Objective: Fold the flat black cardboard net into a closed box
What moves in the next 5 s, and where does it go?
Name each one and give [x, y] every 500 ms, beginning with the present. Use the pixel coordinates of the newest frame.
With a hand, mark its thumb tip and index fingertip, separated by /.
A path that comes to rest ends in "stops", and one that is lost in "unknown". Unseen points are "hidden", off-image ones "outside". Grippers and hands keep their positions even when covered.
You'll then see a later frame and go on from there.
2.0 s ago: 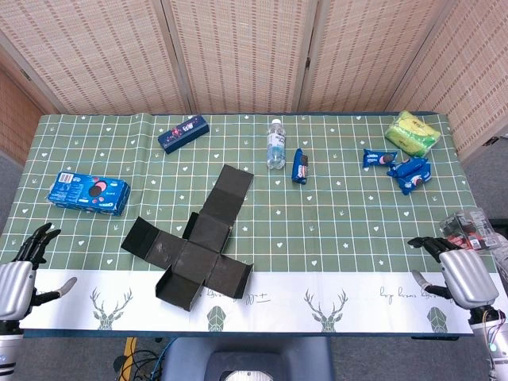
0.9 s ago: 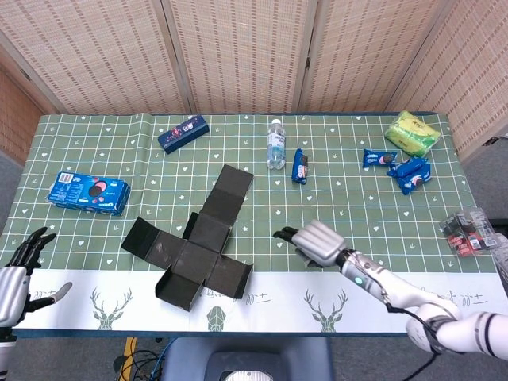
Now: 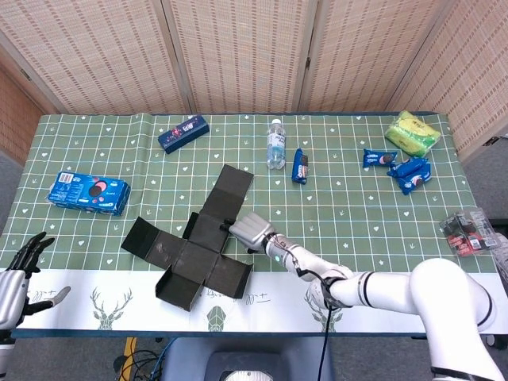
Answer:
black cardboard box: [198, 244] [210, 246] [217, 249] [217, 249] [217, 249] [216, 250] [217, 250] [229, 249] [243, 250] [247, 251] [251, 250]
left hand: [70, 287]/[55, 239] [74, 290]/[58, 242] [80, 290]/[67, 242] [77, 293]/[64, 245] [71, 294]/[57, 246] [67, 295]/[50, 248] [68, 294]/[53, 248] [94, 281]/[93, 242] [140, 277]/[150, 239] [169, 280]/[184, 236] [198, 282]/[214, 238]
right hand: [238, 244]/[221, 227] [250, 250]/[234, 233] [287, 258]/[261, 222] [271, 243]/[247, 218] [257, 237]/[235, 213] [249, 237]/[226, 214] [253, 237]/[229, 213] [267, 239]/[244, 209] [285, 247]/[263, 214] [287, 251]/[267, 214] [290, 253]/[270, 215]

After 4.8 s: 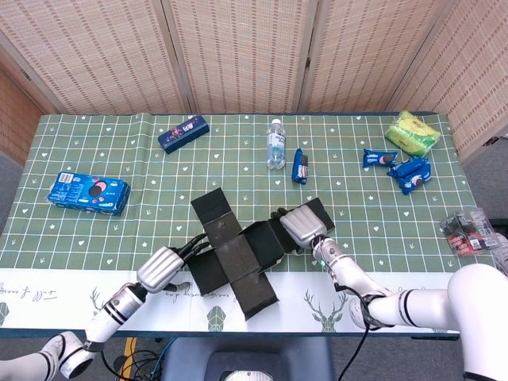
black cardboard box: [250, 250] [252, 249] [248, 255] [244, 259] [242, 264] [241, 265] [240, 265] [239, 260] [218, 243] [200, 221] [200, 224]
left hand: [190, 284]/[210, 243] [214, 277]/[223, 228] [221, 277]/[226, 225] [226, 287]/[233, 235] [228, 294]/[232, 246] [227, 295]/[230, 251] [226, 296]/[227, 253] [223, 294]/[221, 252] [202, 274]/[198, 233] [183, 253]/[179, 214] [184, 258]/[180, 218]
right hand: [291, 252]/[271, 214] [289, 253]/[268, 217] [279, 256]/[252, 225] [271, 260]/[242, 232] [265, 264]/[233, 238] [263, 265]/[228, 237] [262, 263]/[225, 234] [259, 255]/[229, 225] [290, 240]/[268, 202] [300, 264]/[282, 213] [273, 262]/[252, 211]

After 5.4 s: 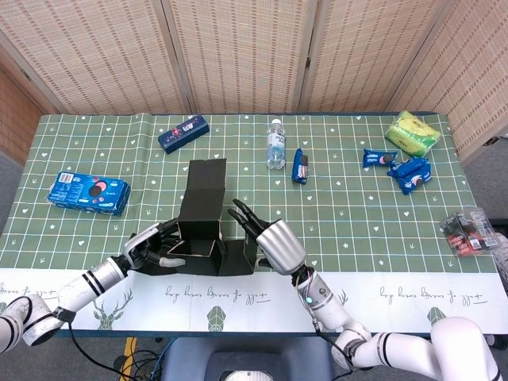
black cardboard box: [200, 226] [206, 237] [209, 244] [212, 250] [215, 249] [218, 250] [220, 251] [224, 253] [227, 251] [226, 249] [223, 250]
left hand: [185, 262]/[181, 221] [195, 276]/[192, 233] [201, 284]/[200, 241] [203, 291]/[204, 247] [204, 291]/[206, 245] [205, 291]/[210, 242] [206, 291]/[214, 240] [206, 291]/[216, 241] [206, 291]/[215, 241] [204, 289]/[212, 236] [197, 283]/[201, 226]
right hand: [251, 260]/[229, 210] [237, 260]/[208, 221] [229, 272]/[199, 242] [226, 281]/[212, 264] [228, 284]/[215, 271] [229, 287]/[216, 275] [230, 290]/[218, 280] [228, 293]/[220, 284] [231, 292]/[223, 282] [238, 284]/[221, 267] [258, 283]/[231, 247]

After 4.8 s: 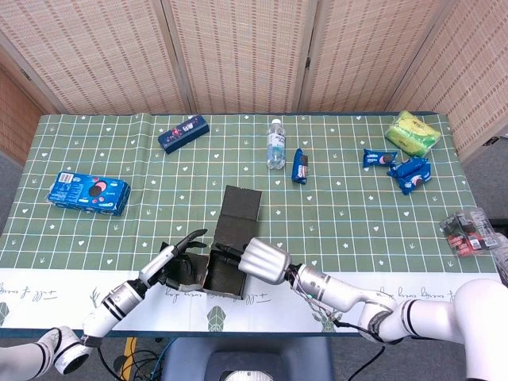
black cardboard box: [224, 250] [222, 251] [222, 251] [218, 250] [215, 250] [213, 245] [220, 231] [232, 222] [231, 229] [232, 233] [234, 234]
left hand: [201, 287]/[206, 230] [190, 278]/[193, 221] [189, 277]/[191, 218] [180, 274]/[182, 215] [173, 272]/[174, 213] [170, 270]/[169, 211] [158, 260]/[150, 203] [148, 249]/[136, 192] [160, 254]/[159, 190] [178, 252]/[173, 188] [195, 255]/[186, 196]
right hand: [244, 278]/[213, 252] [279, 291]/[257, 240] [266, 310]/[267, 254] [244, 305]/[252, 252] [233, 301]/[244, 250] [230, 293]/[241, 245] [236, 278]/[251, 234] [247, 272]/[267, 228] [246, 282]/[267, 235] [243, 288]/[263, 240] [240, 288]/[261, 241]

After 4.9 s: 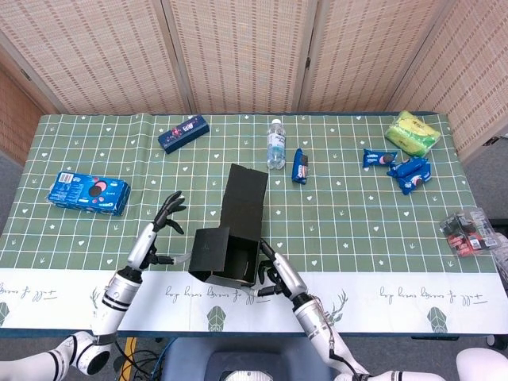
black cardboard box: [233, 234] [236, 235] [242, 236] [245, 239] [243, 242] [241, 246] [241, 247] [242, 249] [241, 249] [239, 248] [236, 247]
left hand: [192, 254]/[181, 192] [205, 260]/[206, 214] [217, 270]/[225, 237] [221, 271]/[234, 248] [224, 277]/[237, 252] [222, 292]/[236, 260] [220, 296]/[234, 264] [220, 301]/[234, 269] [224, 300]/[236, 271] [228, 297]/[238, 270] [230, 295]/[236, 267]
right hand: [240, 287]/[261, 240] [240, 288]/[259, 243] [248, 289]/[264, 243] [252, 291]/[265, 245] [254, 293]/[262, 248] [257, 297]/[260, 250] [258, 298]/[261, 251] [261, 299]/[262, 252] [264, 297]/[261, 250] [266, 291]/[258, 244] [264, 283]/[253, 237]

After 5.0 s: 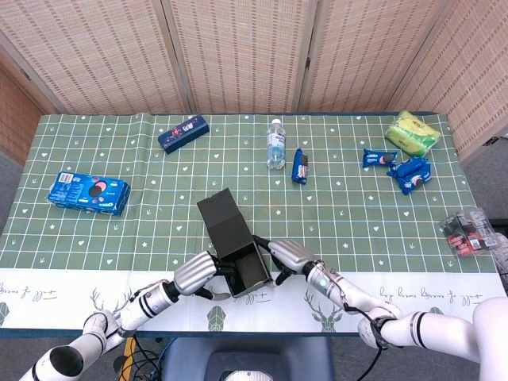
black cardboard box: [236, 247] [237, 243] [237, 239] [238, 237] [243, 236] [249, 237] stops
left hand: [230, 295]/[236, 267] [236, 300]/[242, 272] [236, 298]/[241, 271] [223, 288]/[237, 253] [203, 275]/[215, 226] [193, 270]/[197, 215] [194, 283]/[197, 227] [209, 301]/[214, 247] [228, 294]/[231, 240] [237, 289]/[233, 239] [240, 285]/[233, 241]
right hand: [264, 283]/[253, 237] [266, 283]/[256, 235] [266, 283]/[257, 234] [263, 283]/[257, 233] [267, 287]/[263, 234] [284, 292]/[276, 237] [302, 278]/[294, 218] [313, 264]/[308, 199] [321, 264]/[317, 201] [328, 263]/[326, 201] [331, 259]/[334, 198]

